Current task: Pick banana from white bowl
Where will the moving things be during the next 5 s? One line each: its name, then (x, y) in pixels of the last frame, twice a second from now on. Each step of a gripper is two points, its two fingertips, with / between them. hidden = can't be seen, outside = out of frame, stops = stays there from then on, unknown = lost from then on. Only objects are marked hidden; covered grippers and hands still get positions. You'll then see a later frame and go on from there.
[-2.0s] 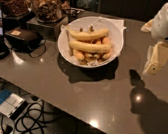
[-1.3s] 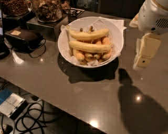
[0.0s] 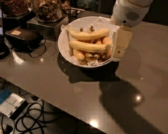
robot gripper: (115, 60)/(111, 23) (108, 59)/(105, 25) (102, 58)/(101, 31) (101, 52)/(100, 38) (101, 50)/(100, 42) (100, 51)/(100, 43) (99, 54)/(99, 39) (100, 57)/(99, 35) (101, 59)/(99, 30) (100, 57)/(100, 34) (100, 55)/(100, 37)

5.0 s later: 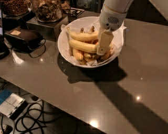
yellow banana: (90, 48) (90, 48) (90, 48) (91, 48) (91, 47) (91, 46) (92, 42) (91, 40) (88, 38) (84, 38) (78, 38)
robot gripper: (100, 55)/(100, 37) (99, 57)/(99, 39) (99, 60)/(98, 42) (99, 58)/(99, 43) (100, 55)/(100, 45) (99, 52)/(99, 43) (98, 48)/(99, 39) (96, 46)/(97, 37) (95, 44)/(94, 34) (94, 43)/(92, 33) (89, 43)/(87, 32)

